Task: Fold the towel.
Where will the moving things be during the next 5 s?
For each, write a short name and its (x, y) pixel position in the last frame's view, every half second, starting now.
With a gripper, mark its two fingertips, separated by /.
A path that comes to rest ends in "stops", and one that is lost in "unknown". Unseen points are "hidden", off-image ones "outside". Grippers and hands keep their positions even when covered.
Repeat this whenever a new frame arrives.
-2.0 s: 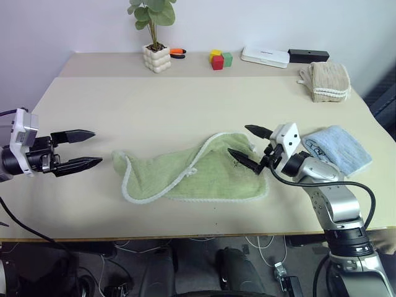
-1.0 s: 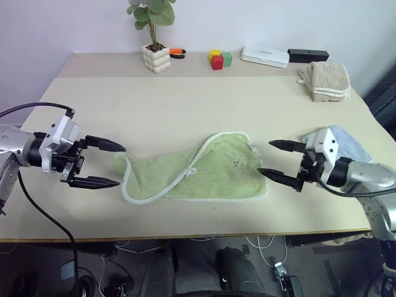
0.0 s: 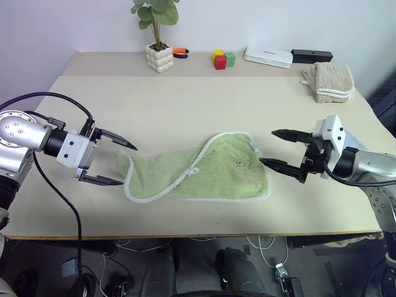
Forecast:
green towel with white trim: (199, 172) (200, 172) (200, 172) (199, 171) (198, 169) (197, 168) (196, 162) (194, 152) (192, 141) (189, 87) (187, 144)
left gripper: (137, 150)/(124, 183) (149, 168)/(127, 197) (137, 190)/(130, 193) (133, 167)/(132, 170) (131, 139)/(135, 143) (129, 135)/(133, 138) (129, 124)/(133, 126) (128, 107)/(132, 108) (127, 90)/(130, 90) (103, 64)/(108, 66) (106, 137)/(111, 140)
right gripper: (271, 132)/(259, 160) (270, 131)/(257, 158) (272, 131)/(259, 158) (266, 126)/(250, 145) (257, 123)/(239, 132) (252, 127)/(234, 136) (252, 122)/(238, 128) (253, 108)/(245, 111) (255, 94)/(251, 95) (277, 73)/(273, 74) (273, 139)/(269, 142)

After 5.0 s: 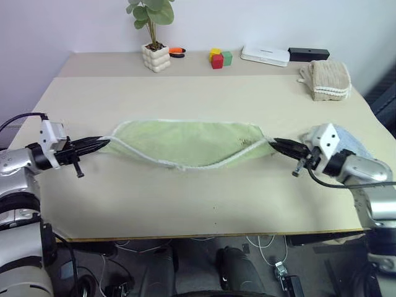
green towel with white trim: (187, 144) (190, 166) (192, 157) (194, 155) (195, 155) (195, 154) (195, 155) stops
left gripper: (106, 137)/(111, 140) (98, 168)/(102, 171) (109, 137)/(113, 140) (119, 135)/(124, 137) (120, 135)/(124, 137) (118, 134)/(126, 140) (108, 124)/(120, 133) (127, 117)/(130, 118) (164, 127)/(169, 128) (149, 128)/(159, 134) (135, 129)/(150, 139)
right gripper: (273, 139)/(269, 142) (285, 170)/(280, 174) (281, 140)/(276, 143) (276, 135)/(271, 139) (274, 136)/(270, 139) (273, 134)/(265, 140) (275, 125)/(264, 136) (258, 119)/(255, 122) (238, 128)/(233, 128) (262, 133)/(250, 130) (285, 138)/(267, 132)

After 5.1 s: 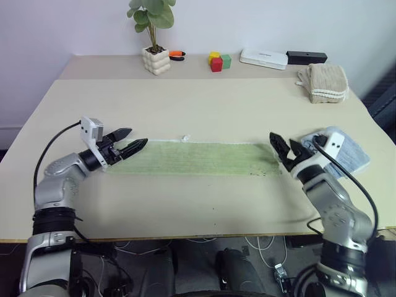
green towel with white trim: (193, 158) (192, 158) (190, 158) (194, 158) (201, 159) (208, 159) (194, 157) (188, 159) stops
left gripper: (132, 129)/(148, 140) (145, 132)/(153, 154) (148, 135)/(155, 158) (146, 133)/(153, 157) (144, 132)/(152, 155) (142, 130)/(150, 153) (142, 133)/(150, 157) stops
right gripper: (290, 139)/(270, 132) (277, 165)/(270, 157) (268, 171)/(263, 160) (265, 167)/(260, 157) (266, 163)/(262, 156) (267, 158)/(264, 155) (235, 157)/(231, 157) (218, 166)/(214, 168) (210, 164)/(204, 168) (218, 137)/(204, 149) (222, 128)/(219, 130)

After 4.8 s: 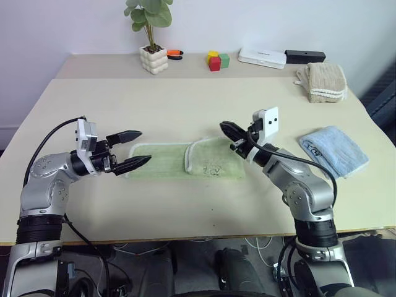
green towel with white trim: (186, 160) (186, 160) (185, 160) (183, 161) (184, 161) (186, 160) (187, 160) (188, 160) (189, 161) (197, 159) (210, 157)
left gripper: (142, 132)/(152, 156) (142, 134)/(152, 157) (140, 135)/(149, 152) (134, 136)/(140, 139) (131, 157)/(136, 147) (126, 178)/(127, 160) (130, 182)/(128, 163) (132, 172)/(132, 162) (131, 163)/(133, 158) (152, 151)/(154, 148) (213, 149)/(216, 148)
right gripper: (223, 122)/(220, 124) (221, 137)/(218, 139) (215, 146)/(212, 148) (202, 154)/(199, 156) (201, 143)/(193, 148) (223, 130)/(208, 148) (230, 129)/(216, 152) (232, 124)/(217, 146) (237, 126)/(222, 148) (257, 143)/(246, 168) (266, 142)/(253, 166)

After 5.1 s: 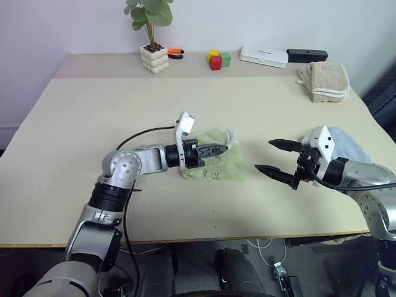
left gripper: (225, 148)/(228, 148) (243, 159)/(246, 160) (241, 153)/(257, 162) (203, 104)/(207, 100) (217, 124)/(220, 123) (214, 135)/(217, 134) (203, 122)/(207, 120) (193, 108)/(196, 106) (178, 103)/(181, 100) (155, 150)/(161, 147) (176, 167)/(183, 156)
right gripper: (268, 142)/(254, 165) (271, 139)/(256, 163) (270, 132)/(253, 155) (259, 113)/(251, 119) (247, 120)/(244, 121) (235, 132)/(232, 134) (246, 122)/(242, 123) (256, 112)/(253, 113) (261, 106)/(257, 108) (253, 120)/(238, 143) (253, 122)/(237, 146)

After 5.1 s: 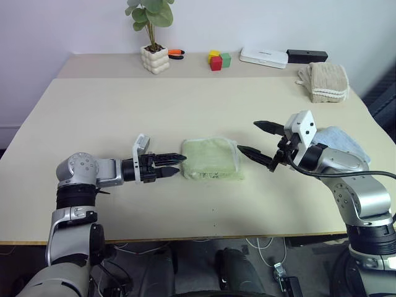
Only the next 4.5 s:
green towel with white trim: (212, 159) (213, 159) (194, 146) (169, 130) (123, 114) (109, 122) (95, 130) (88, 133) stops
left gripper: (180, 170)/(187, 158) (196, 167)/(200, 157) (177, 154)/(181, 146) (153, 139)/(156, 133) (110, 124)/(111, 119) (104, 132)/(104, 126) (97, 139)/(97, 133) (109, 139)/(111, 130) (142, 124)/(155, 132) (154, 118)/(172, 131)
right gripper: (253, 123)/(237, 146) (254, 121)/(238, 144) (256, 119)/(238, 142) (257, 118)/(239, 142) (255, 119)/(238, 144) (253, 126)/(239, 151) (251, 132)/(240, 158) (254, 130)/(243, 156) (264, 119)/(250, 143) (277, 114)/(259, 135)

